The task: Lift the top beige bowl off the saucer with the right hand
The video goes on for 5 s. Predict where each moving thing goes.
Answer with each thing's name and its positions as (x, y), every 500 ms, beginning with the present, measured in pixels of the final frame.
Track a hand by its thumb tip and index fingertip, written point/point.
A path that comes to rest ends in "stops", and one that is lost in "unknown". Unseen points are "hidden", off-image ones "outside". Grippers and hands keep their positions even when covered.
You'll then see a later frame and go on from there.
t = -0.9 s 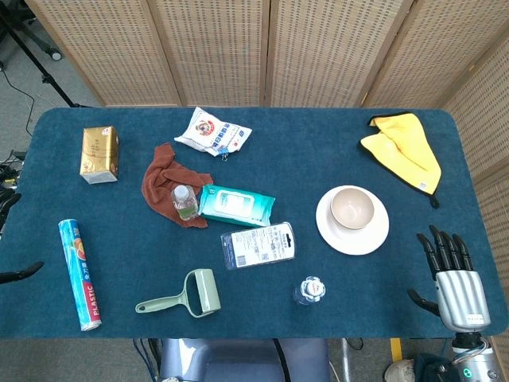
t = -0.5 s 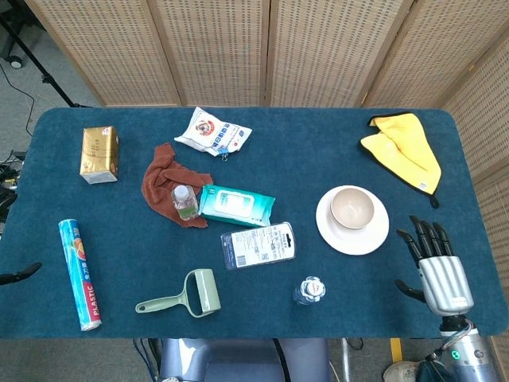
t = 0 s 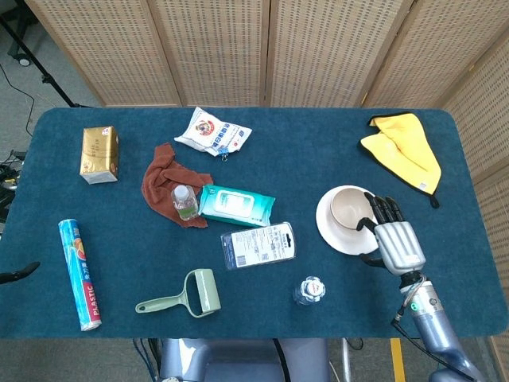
beige bowl: (352, 208) (352, 208) (352, 208) (352, 208) (353, 208) (354, 207) (356, 205) (372, 210) (389, 238) (400, 259) (399, 263)
right robot hand: (360, 255)/(358, 229) (352, 242)/(351, 223) (356, 232)/(355, 219) (355, 232)/(355, 221) (354, 231)/(355, 225) (353, 231)/(355, 227) (355, 230)/(357, 227) (374, 236)/(375, 232) (395, 265)/(395, 260) (408, 286)/(404, 271) (409, 293)/(398, 263)

